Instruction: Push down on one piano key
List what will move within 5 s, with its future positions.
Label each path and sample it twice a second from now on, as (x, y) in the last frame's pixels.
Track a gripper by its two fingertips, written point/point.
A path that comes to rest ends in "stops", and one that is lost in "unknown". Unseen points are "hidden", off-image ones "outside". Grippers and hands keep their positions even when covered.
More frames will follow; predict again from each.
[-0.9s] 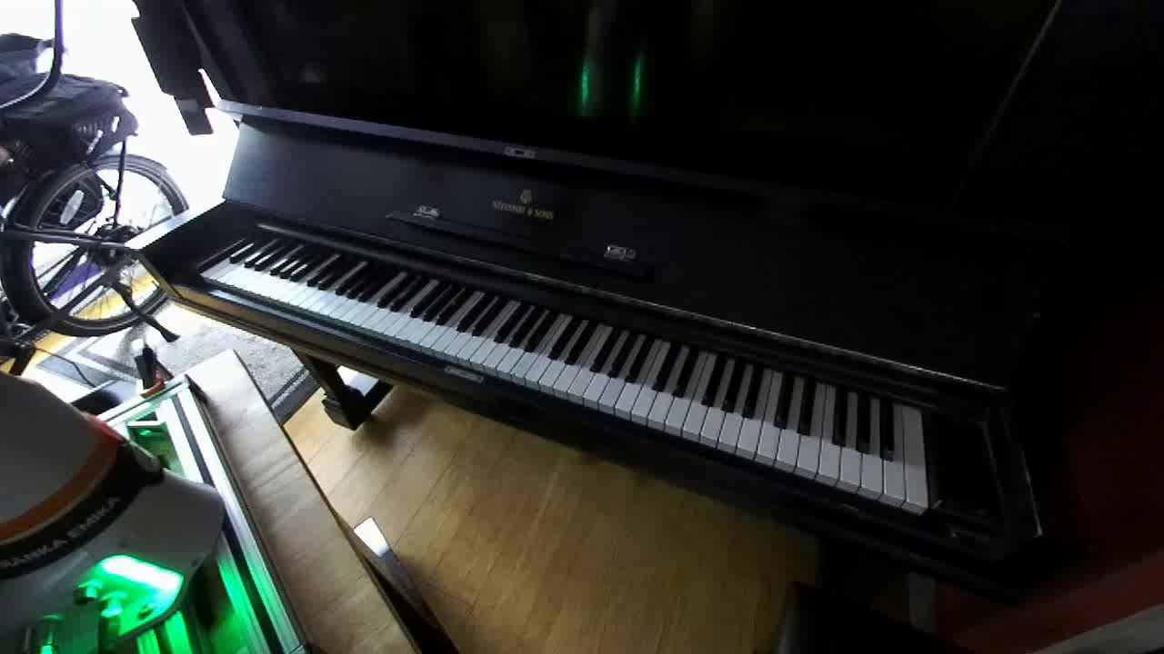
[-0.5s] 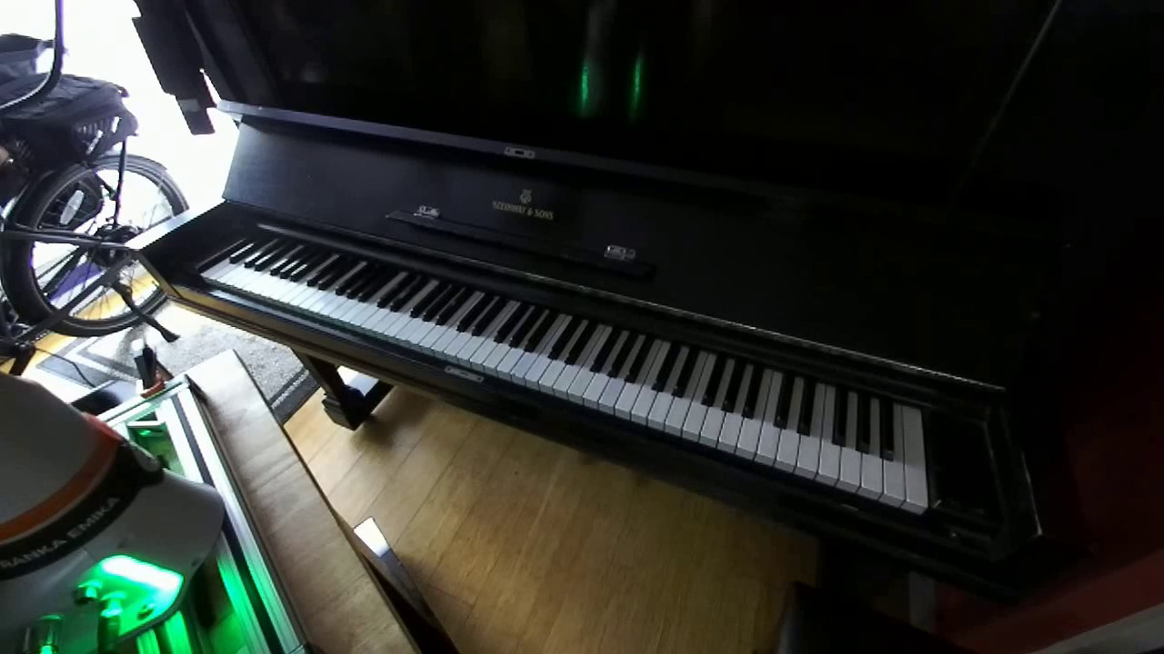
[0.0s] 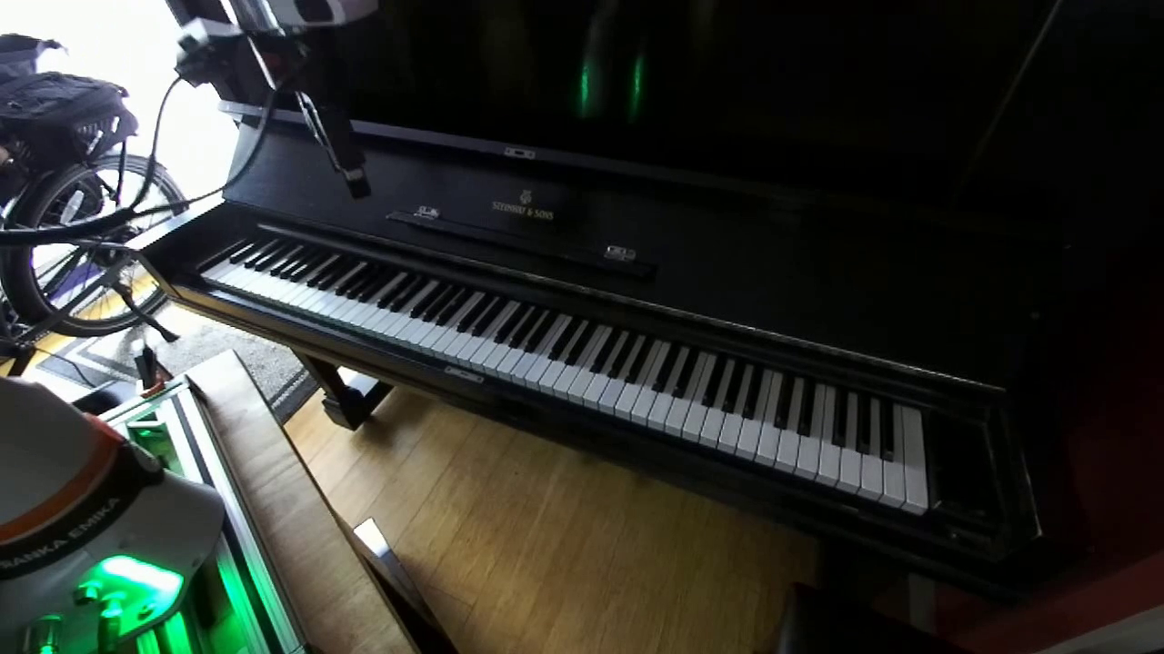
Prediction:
gripper: (364, 195)/(347, 172) (420, 246)/(395, 219) (427, 246)/(397, 223) (464, 290)/(418, 276) (494, 329)/(444, 316) (497, 332)/(448, 319) (500, 343)/(465, 334) (498, 358)/(491, 357) (504, 365)/(504, 365) (510, 370)/(509, 370) (514, 372)/(513, 372)

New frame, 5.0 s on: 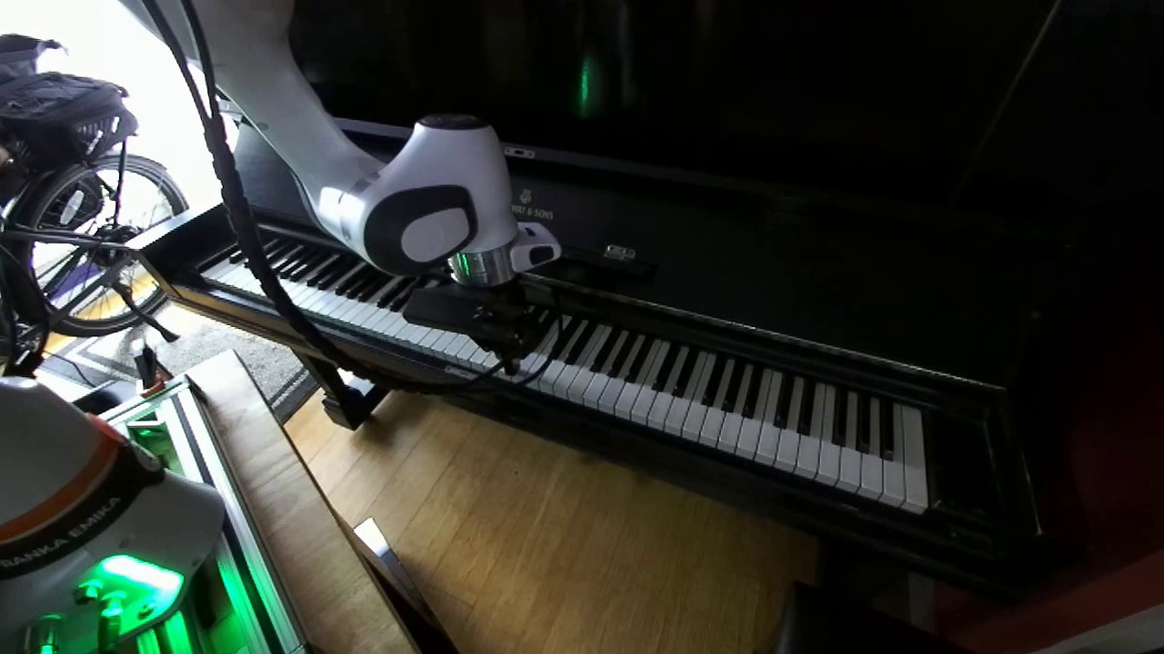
gripper: (514, 372)/(513, 372) (519, 373)/(518, 373) (520, 375)/(519, 375) (521, 378)/(520, 378) (521, 379)/(520, 379) (521, 378)/(521, 378) (526, 369)/(525, 369) (544, 349)/(525, 347) (560, 312)/(509, 310) (545, 285)/(489, 286) (524, 259)/(468, 262)

